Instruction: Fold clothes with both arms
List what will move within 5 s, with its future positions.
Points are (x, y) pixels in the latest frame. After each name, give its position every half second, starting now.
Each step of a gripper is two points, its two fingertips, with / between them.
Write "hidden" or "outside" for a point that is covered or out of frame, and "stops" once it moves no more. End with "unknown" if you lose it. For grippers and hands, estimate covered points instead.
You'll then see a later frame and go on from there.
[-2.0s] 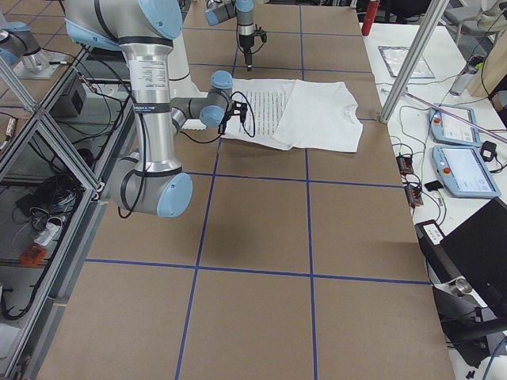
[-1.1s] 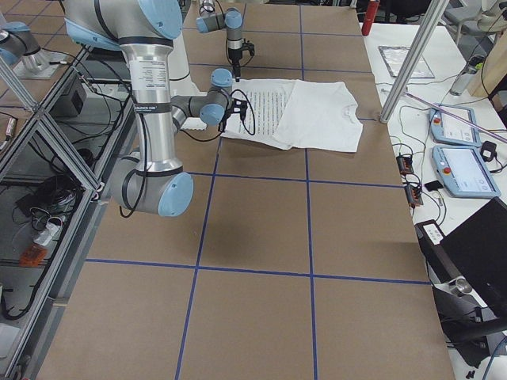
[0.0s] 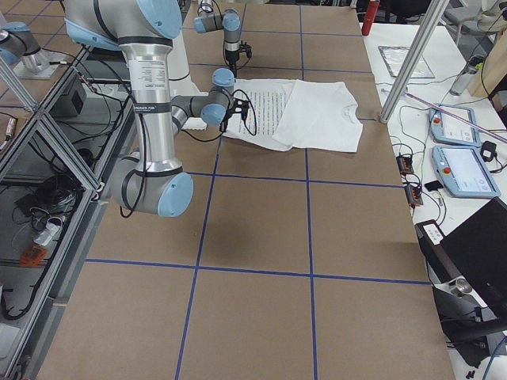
white t-shirt: (292, 114) (292, 114) (292, 114) (294, 113) (288, 112) (279, 110) (276, 109) (277, 109) (279, 109) (283, 109) (288, 108)
robot's left gripper: (232, 77)/(234, 83) (231, 79)/(232, 83) (230, 81)/(231, 82) (230, 81)/(230, 81) (228, 70)/(228, 70) (220, 63)/(220, 63) (204, 55)/(204, 56) (212, 57)/(213, 58) (237, 52)/(237, 52) (254, 52)/(254, 52) (273, 52)/(274, 52)
robot's right gripper: (225, 131)/(225, 131) (225, 131)/(225, 132) (226, 132)/(226, 132) (228, 130)/(228, 130) (229, 124)/(229, 125) (214, 115)/(214, 116) (204, 110)/(203, 111) (218, 107)/(218, 108) (241, 106)/(241, 107) (263, 107)/(263, 108) (277, 108)/(277, 109)

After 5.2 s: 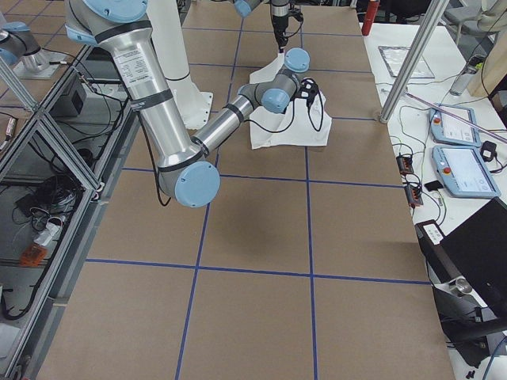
white t-shirt: (289, 108) (291, 108) (294, 108) (296, 108) (298, 108) stops
robot's left gripper: (281, 53)/(281, 53) (294, 59)/(294, 59) (302, 63)/(303, 63) (310, 66)/(310, 66) (312, 68)/(312, 68) (316, 67)/(316, 67) (319, 67)/(319, 67) (319, 69)/(320, 69) (316, 64)/(323, 70) (316, 62)/(323, 68) (315, 58)/(323, 64)
robot's right gripper: (283, 109)/(283, 110) (300, 113)/(300, 113) (315, 116)/(315, 116) (323, 122)/(322, 123) (324, 127)/(324, 127) (325, 127)/(325, 127) (326, 127)/(326, 128) (324, 127)/(323, 128) (321, 126)/(319, 135) (304, 124)/(302, 140) (280, 128)/(278, 143)

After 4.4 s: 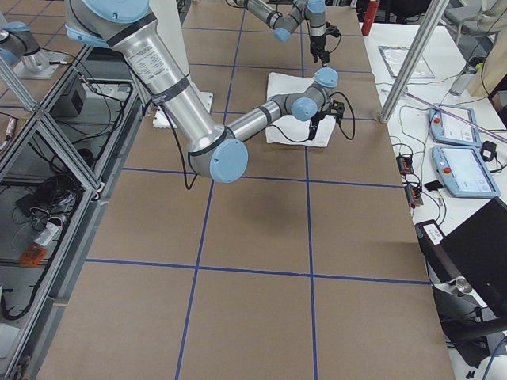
white t-shirt: (300, 110) (300, 110) (300, 110) (300, 110) (300, 110) (298, 112) (278, 124) (259, 136) (244, 145) (237, 146) (230, 148)
robot's left gripper: (316, 63)/(324, 69) (315, 59)/(323, 65) (315, 56)/(323, 61) (314, 56)/(323, 61) (314, 56)/(322, 61) (314, 56)/(323, 61) (314, 55)/(322, 60) (312, 56)/(320, 61) (309, 59)/(317, 64) (306, 61)/(314, 66) (296, 65)/(303, 70)
robot's right gripper: (311, 124)/(309, 139) (284, 127)/(282, 142) (274, 132)/(272, 146) (271, 132)/(268, 145) (269, 135)/(267, 143) (266, 139)/(266, 139) (250, 147)/(250, 148) (221, 155)/(221, 156) (184, 151)/(184, 151) (177, 142)/(176, 148) (209, 113)/(205, 130)

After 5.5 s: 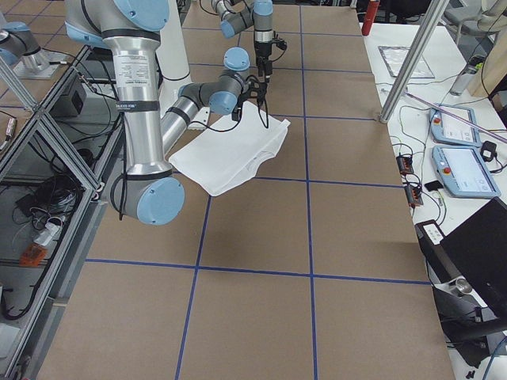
white t-shirt: (230, 148) (230, 148) (230, 148) (230, 148) (230, 148) (232, 147) (235, 146) (251, 138) (272, 128) (294, 117) (296, 118)
robot's left gripper: (263, 77)/(268, 82) (238, 89)/(245, 95) (236, 94)/(243, 101) (236, 97)/(243, 104) (238, 101)/(244, 107) (241, 104)/(245, 108) (247, 104)/(248, 105) (271, 95)/(271, 95) (301, 87)/(301, 88) (326, 88)/(326, 88) (337, 92)/(338, 92)
robot's right gripper: (242, 101)/(237, 120) (254, 105)/(249, 124) (255, 105)/(251, 123) stops

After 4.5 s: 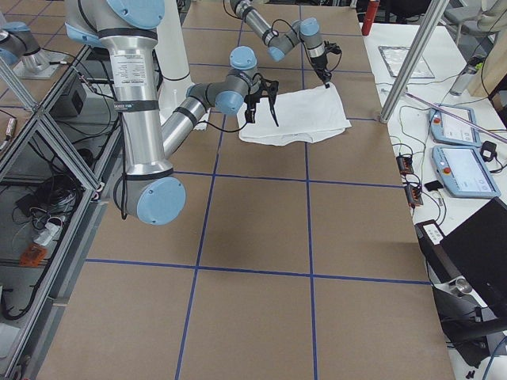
robot's left gripper: (326, 88)/(326, 88) (337, 92)/(338, 92) (341, 87)/(344, 89) (346, 76)/(352, 78) (329, 66)/(333, 69) (297, 62)/(301, 65) (282, 65)/(286, 68) (279, 65)/(283, 69) stops
robot's right gripper: (258, 103)/(253, 122) (257, 104)/(253, 122) (258, 104)/(254, 122) (262, 104)/(258, 123) (266, 107)/(265, 124) (263, 106)/(266, 119) (255, 113)/(262, 123) (254, 117)/(261, 127) (249, 120)/(256, 129) (248, 123)/(255, 133) (248, 127)/(255, 137)

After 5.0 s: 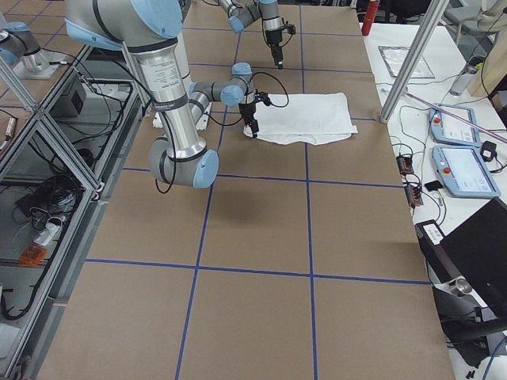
robot's right gripper: (248, 128)/(255, 137) (250, 135)/(256, 145) (250, 142)/(257, 152) (266, 124)/(273, 135) (276, 119)/(283, 130) (278, 124)/(286, 135) (278, 131)/(285, 141) (281, 140)/(289, 151) (285, 136)/(293, 148) (295, 124)/(304, 134) (295, 126)/(303, 136)

